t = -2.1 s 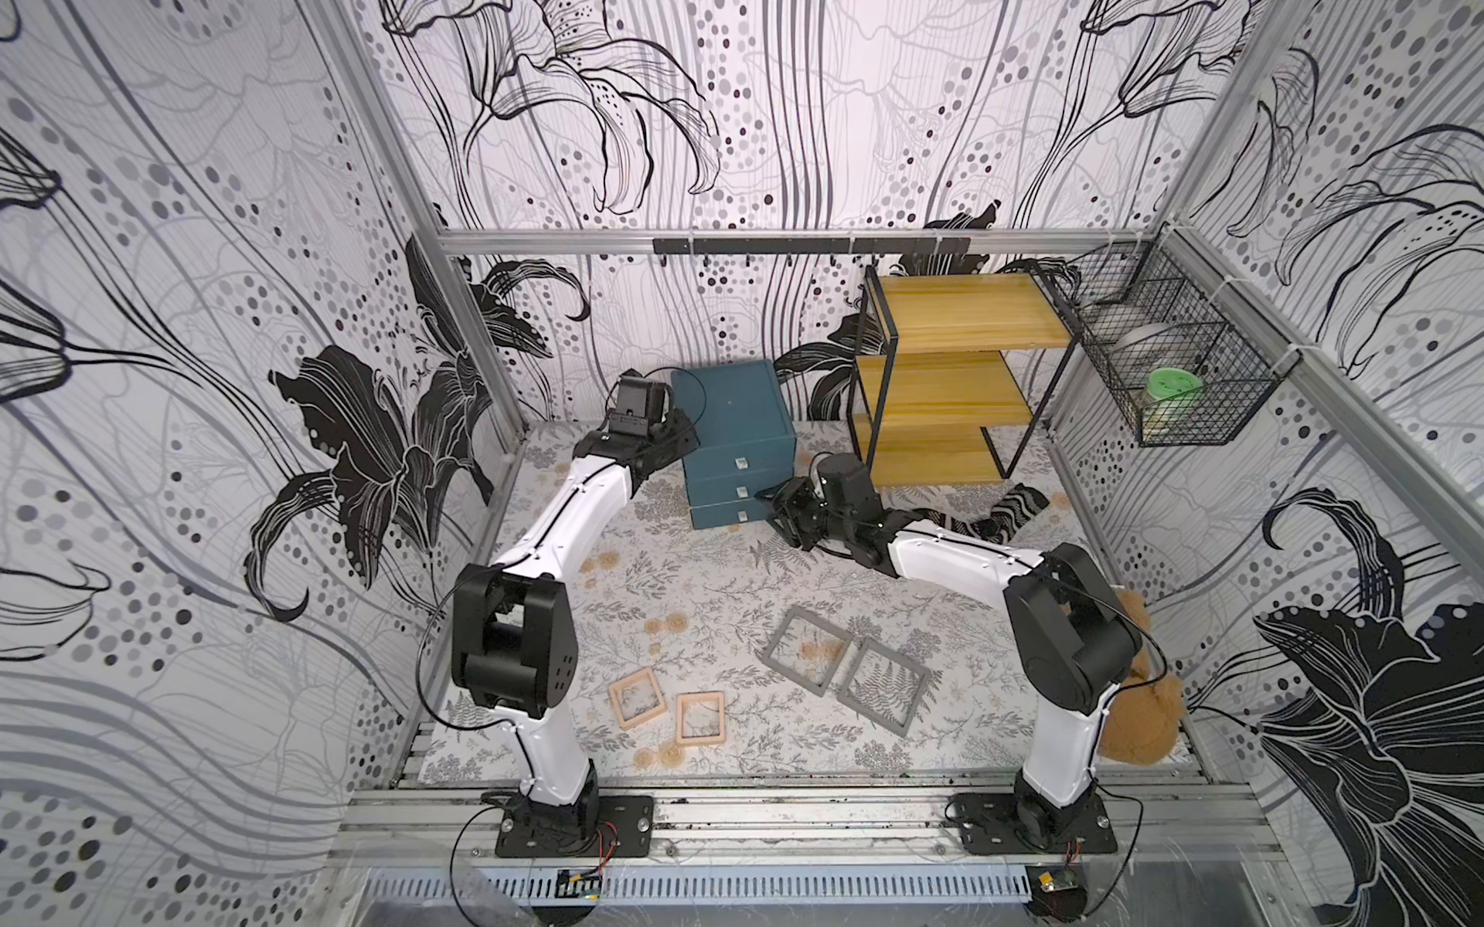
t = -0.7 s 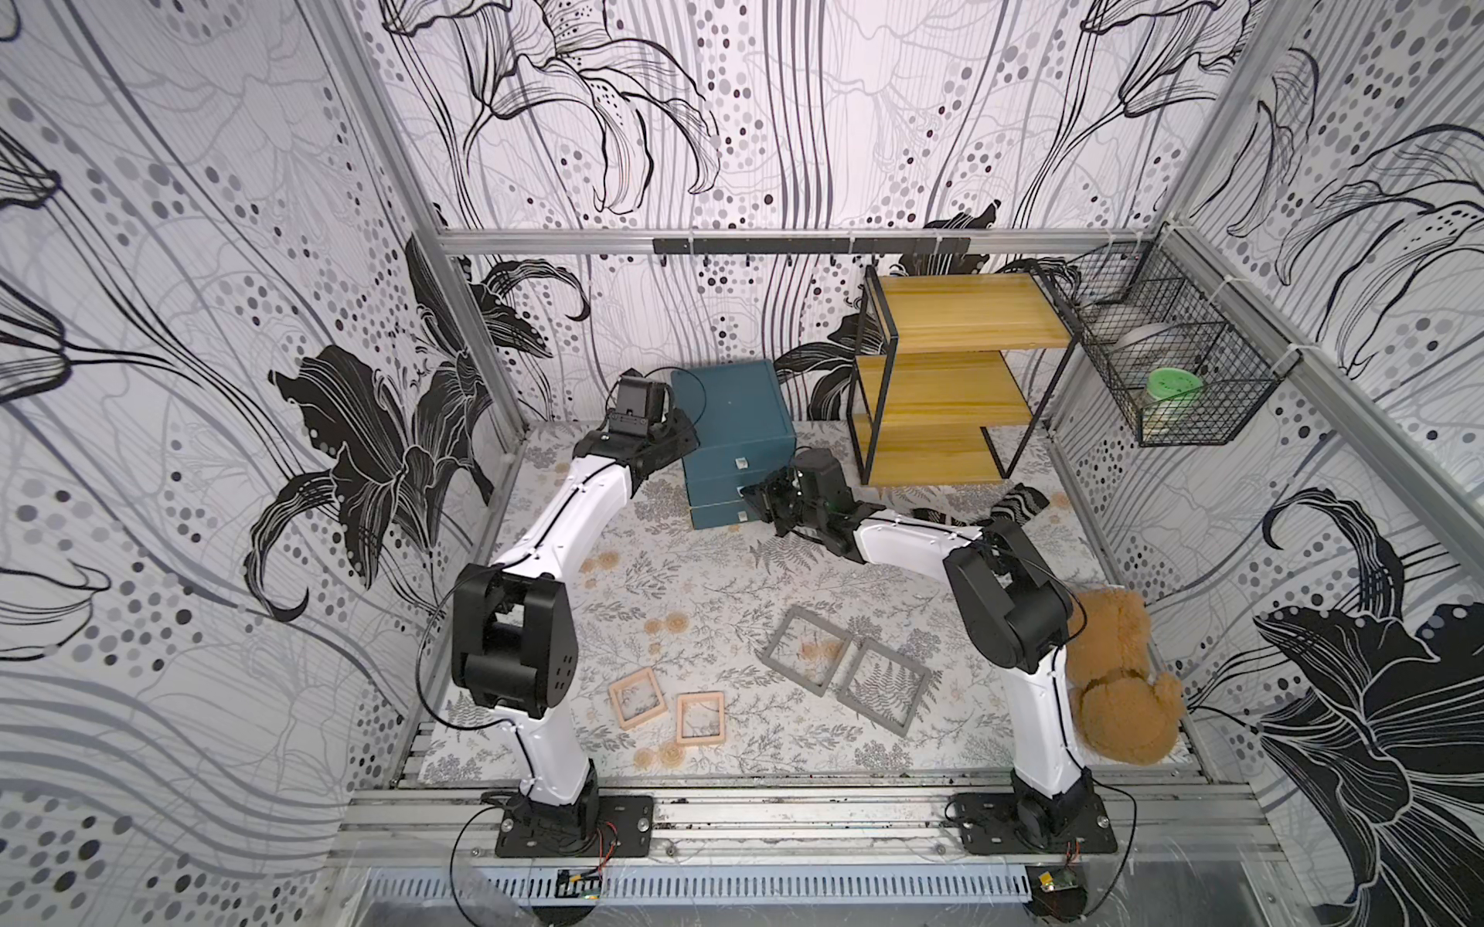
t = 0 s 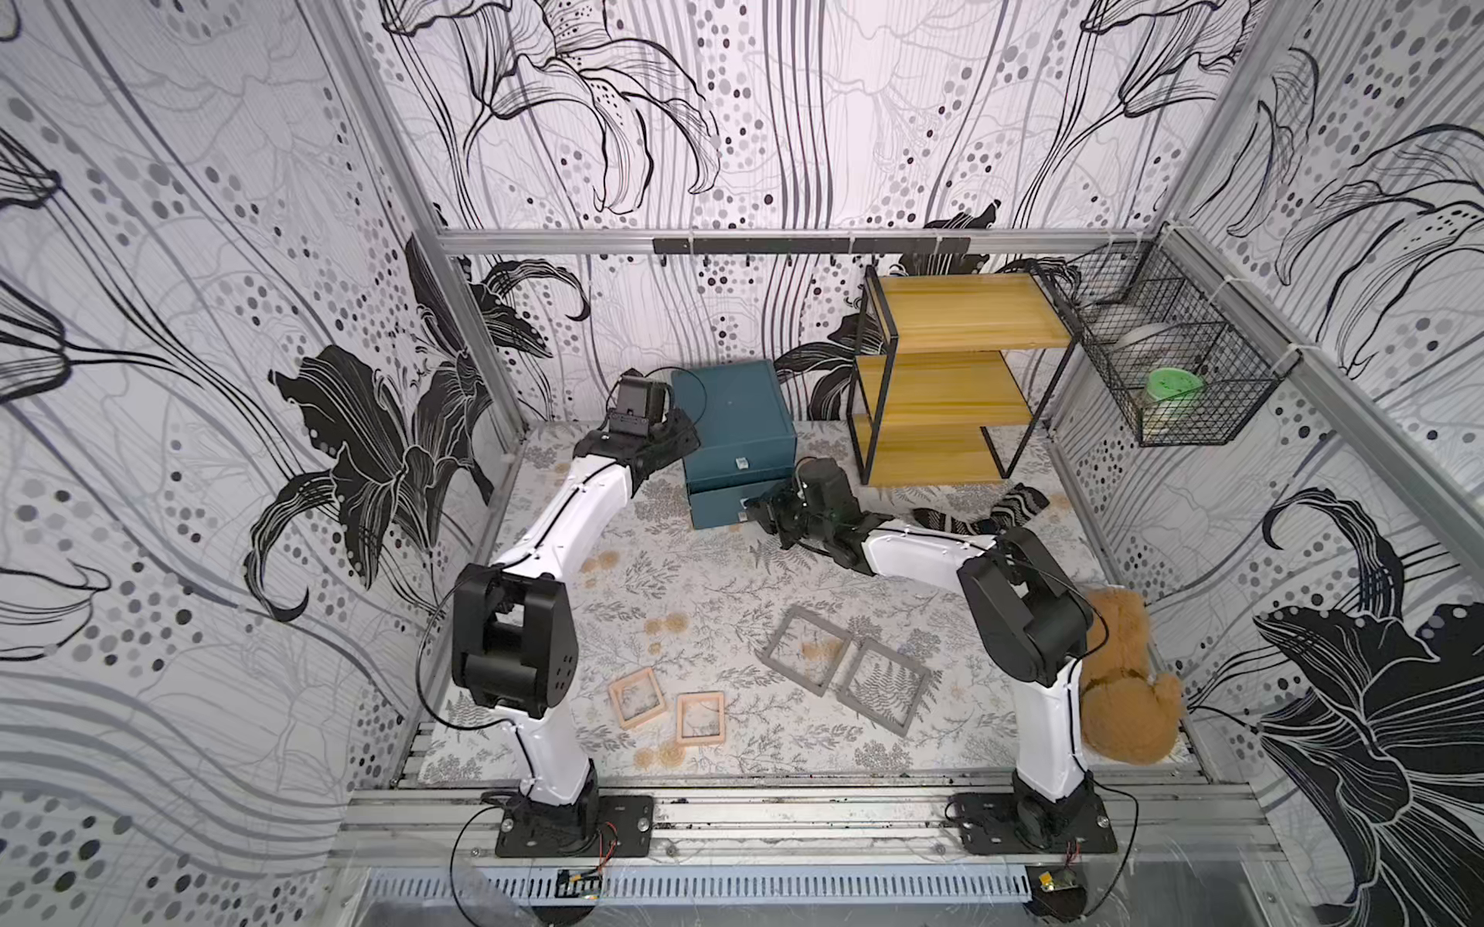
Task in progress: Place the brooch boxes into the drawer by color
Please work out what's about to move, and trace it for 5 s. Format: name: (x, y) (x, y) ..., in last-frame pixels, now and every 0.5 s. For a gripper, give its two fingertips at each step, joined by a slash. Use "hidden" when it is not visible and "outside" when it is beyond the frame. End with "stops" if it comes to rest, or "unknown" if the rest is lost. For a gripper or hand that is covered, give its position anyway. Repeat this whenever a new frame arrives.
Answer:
teal drawer: (737, 475) (742, 494) (746, 508) (748, 518) stops
left gripper: (691, 426)/(700, 443) (691, 426)/(700, 443) (691, 426)/(700, 443) (691, 426)/(700, 443) (691, 426)/(700, 443) (692, 424)/(702, 440) (692, 432)/(702, 449) (698, 490)/(706, 511) (728, 586)/(724, 608) (738, 617)/(732, 638) (736, 617)/(731, 638)
right gripper: (744, 501)/(749, 510) (747, 526)/(754, 535) (752, 542)/(759, 552) (755, 553)/(762, 563) (758, 563)/(765, 572) (769, 550)/(779, 570) (787, 537)/(798, 562) (821, 541)/(831, 560) (845, 583)/(856, 604) (849, 610)/(861, 631) (835, 619)/(846, 639)

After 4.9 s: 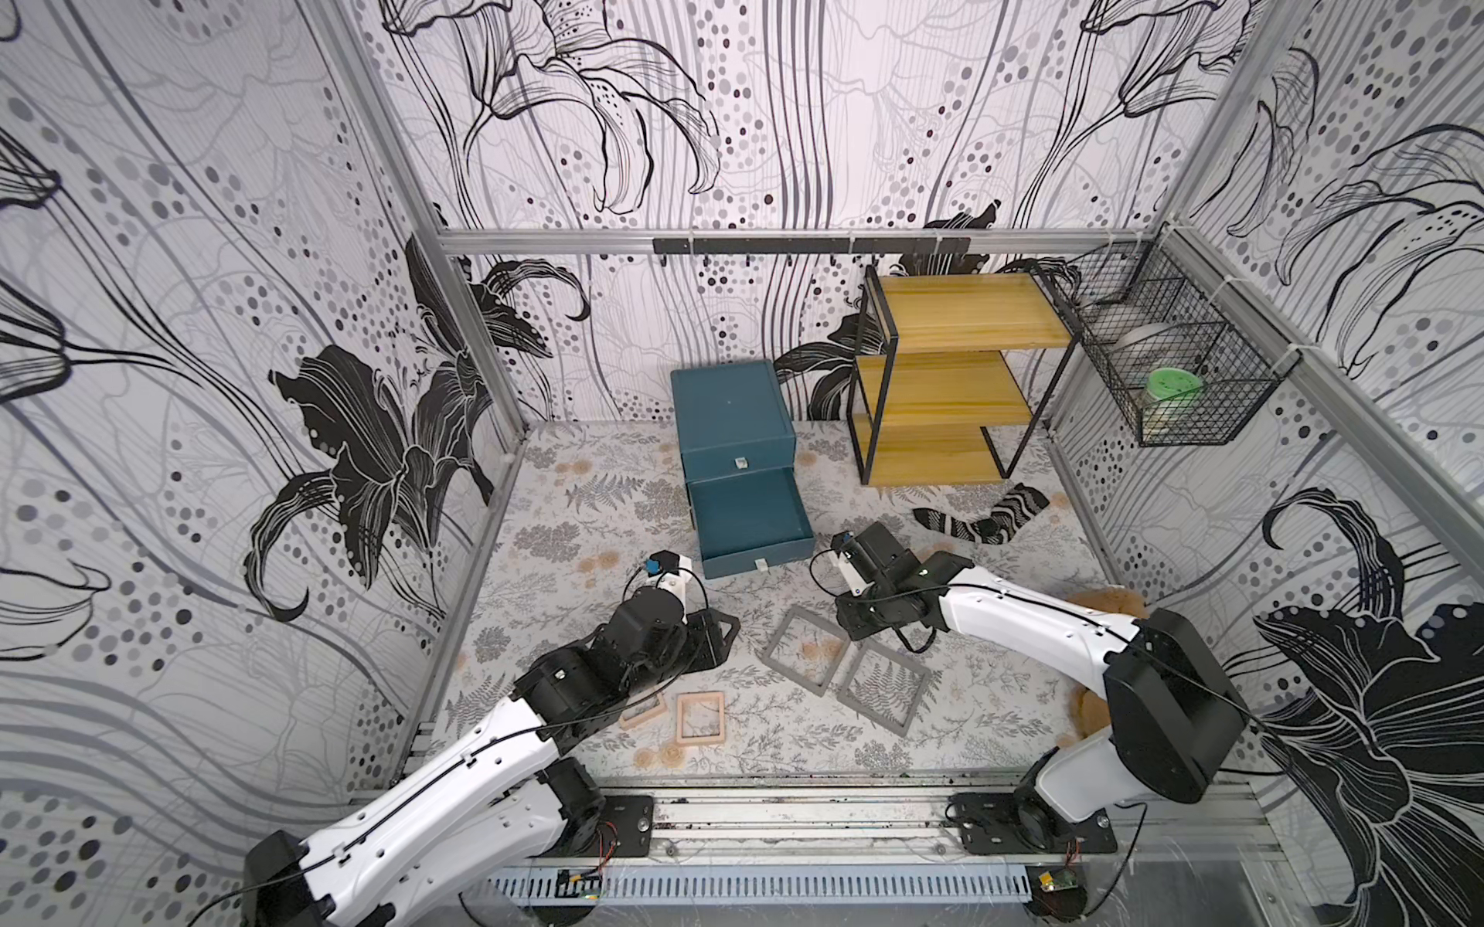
grey square brooch box: (805, 649) (805, 649) (805, 649) (802, 642) (801, 636) (817, 622) (828, 600) (788, 528) (765, 512) (751, 508) (751, 512)
left gripper: (735, 619)/(730, 640) (737, 612)/(733, 633) (737, 610)/(735, 631) (737, 607)/(735, 628) (737, 607)/(735, 628) (737, 603)/(735, 624) (735, 582)/(733, 605) (698, 559)/(707, 582) (693, 559)/(700, 582) (679, 553)/(688, 579) (677, 550)/(687, 575)
right gripper: (837, 616)/(849, 637) (828, 626)/(839, 644) (826, 632)/(835, 646) (825, 633)/(835, 644) (824, 630)/(833, 641) (840, 620)/(847, 634) (853, 598)/(858, 612) (816, 526)/(821, 540) (788, 508)/(793, 521) (774, 502)/(778, 516) (771, 507)/(775, 520)

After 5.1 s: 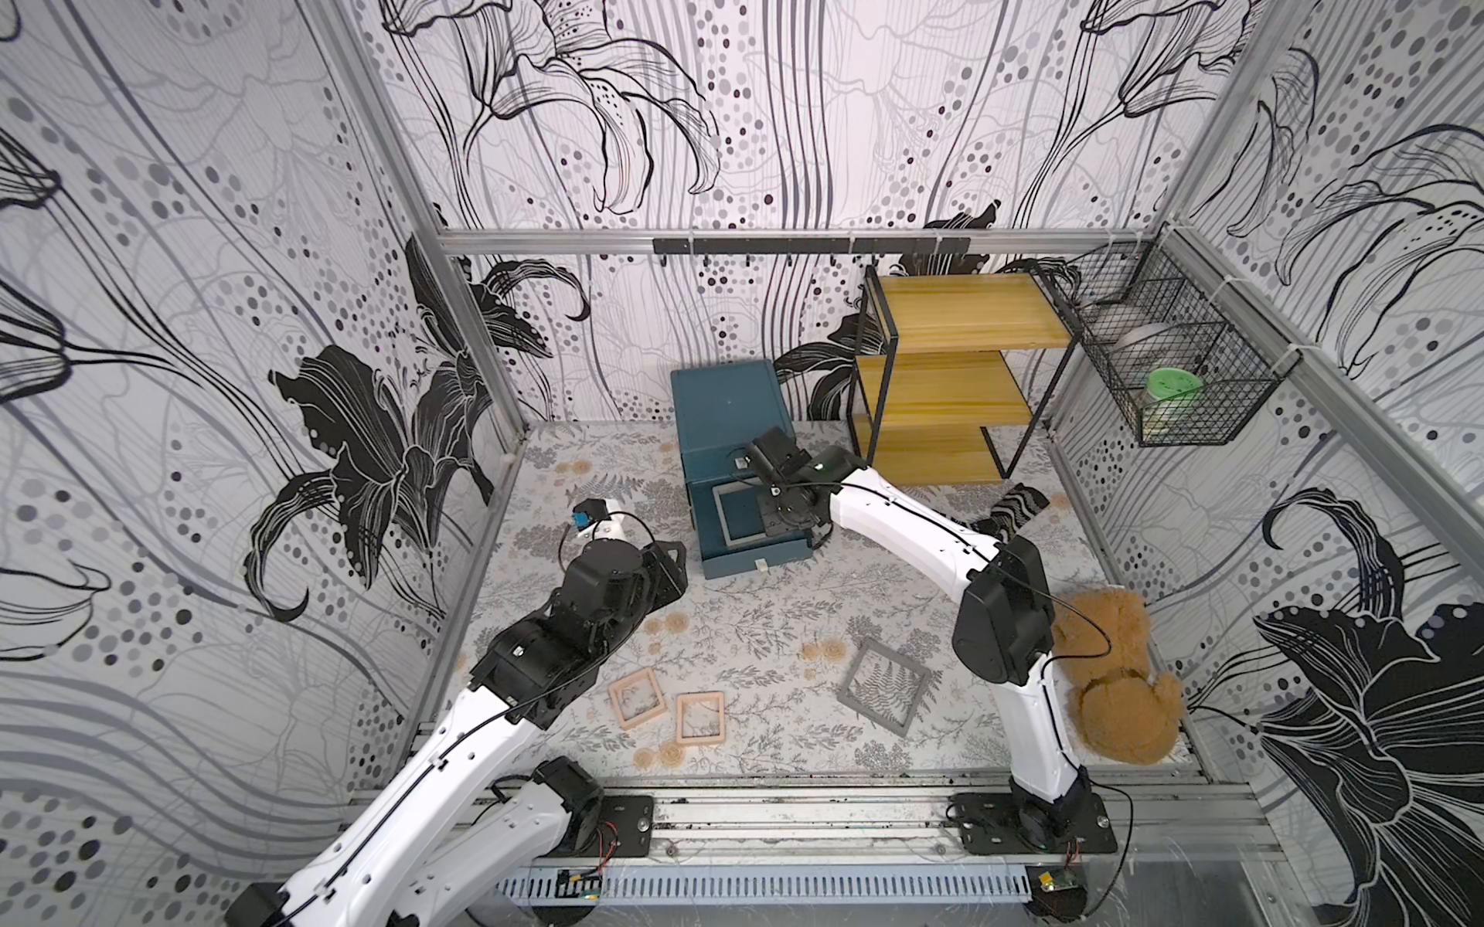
grey square brooch box: (881, 684) (881, 684) (881, 684) (881, 684) (881, 684) (881, 684) (881, 684) (881, 684) (881, 683) (880, 674) (865, 600)
left gripper: (677, 549)/(686, 575) (682, 547)/(691, 572) (683, 547)/(691, 572) (697, 553)/(702, 578) (748, 583)/(745, 606) (800, 613)/(791, 636) (807, 626)/(795, 649) (807, 628)/(795, 651) (807, 628)/(795, 651) (805, 625)/(794, 649) (778, 583)/(769, 609)
right gripper: (770, 508)/(774, 521) (770, 510)/(774, 524) (767, 513)/(773, 529) (780, 513)/(789, 536) (852, 557)/(856, 579) (900, 658)/(902, 679) (902, 684)/(904, 705) (899, 693)/(904, 711) (897, 695)/(902, 706) (894, 683)/(899, 695) (880, 609)/(885, 620)

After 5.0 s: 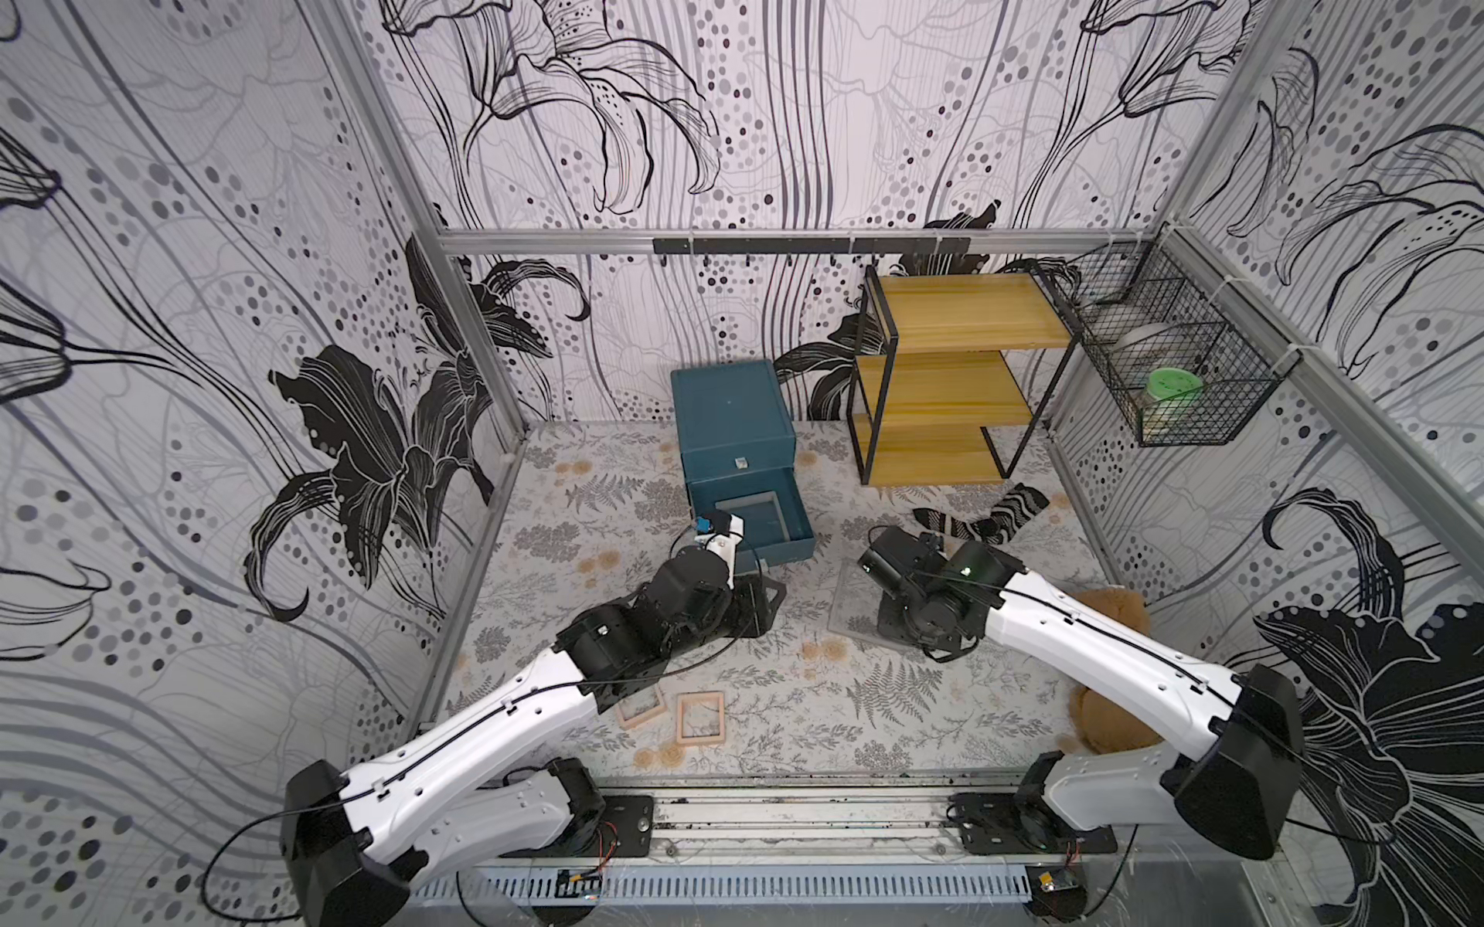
grey square brooch box: (869, 605) (807, 532) (771, 501) (757, 496) (750, 509) stops
left gripper: (781, 586)/(772, 612) (728, 537)/(730, 562) (699, 519)/(706, 545) (686, 514)/(696, 542) (687, 514)/(696, 542) (689, 514)/(699, 539) (691, 509)/(700, 534) (691, 482)/(700, 505) (691, 439)/(703, 459) (692, 423)/(703, 439) (691, 424)/(700, 441)
right gripper: (883, 614)/(888, 626) (830, 534)/(835, 545) (796, 501)/(800, 512) (780, 495)/(785, 507) (772, 506)/(777, 518) (770, 510)/(776, 524) (766, 505)/(777, 526) (789, 505)/(796, 528) (786, 553)/(793, 569) (782, 571)/(789, 583) (778, 568)/(785, 579)

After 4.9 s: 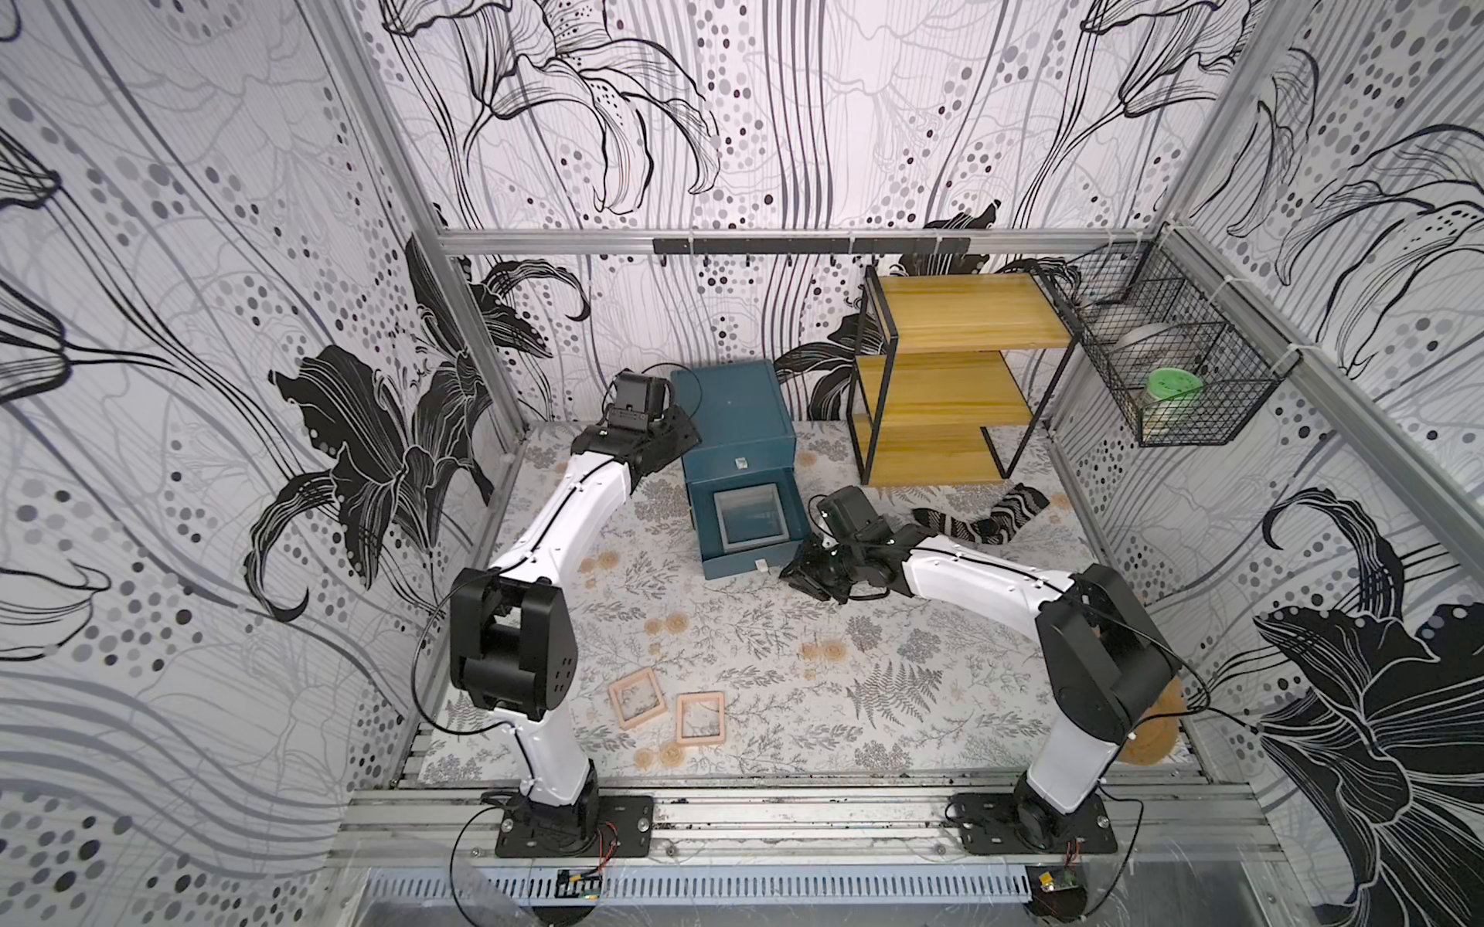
teal drawer: (751, 524) (751, 524) (746, 503) (740, 481) (736, 466) stops
grey square brooch box: (749, 517) (749, 517) (743, 495) (738, 473) hidden hidden hidden hidden hidden hidden hidden
right gripper: (779, 570)/(786, 582) (771, 559)/(778, 568) (762, 536)/(769, 545) (755, 506)/(762, 515) (750, 485)/(757, 494) (749, 482)/(756, 491) (760, 505)/(769, 520) (750, 514)/(762, 535) (742, 512)/(753, 532) stops

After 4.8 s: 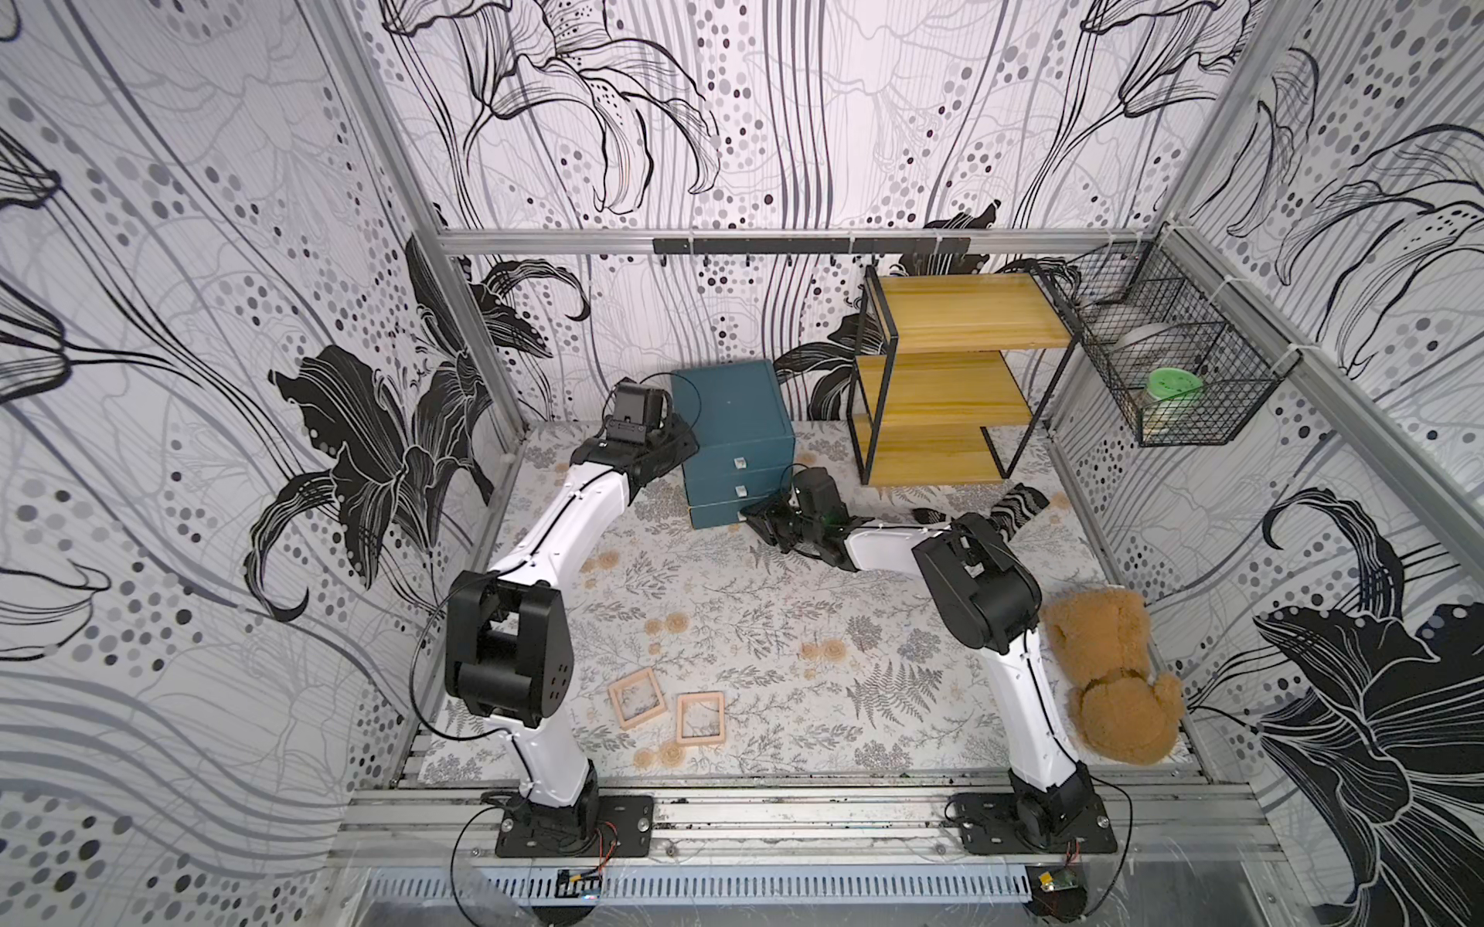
teal drawer: (735, 484) (735, 484) (735, 484) (736, 495) (740, 517) (744, 534) stops
left gripper: (689, 429)/(698, 445) (686, 429)/(696, 445) (686, 429)/(696, 445) (686, 429)/(696, 445) (686, 429)/(696, 445) (686, 429)/(696, 445) (686, 429)/(695, 446) (683, 434)/(692, 452) (668, 467)/(677, 486) (643, 520)/(650, 540) (621, 584)/(630, 603)
right gripper: (740, 510)/(749, 524) (737, 510)/(744, 519) (737, 512)/(744, 521) (740, 526)/(747, 535) (746, 551)/(753, 560) (750, 568)/(757, 578) (752, 578)/(759, 588) (756, 571)/(767, 587) (739, 599)/(754, 618) (701, 673)/(725, 691) (701, 703)/(726, 724)

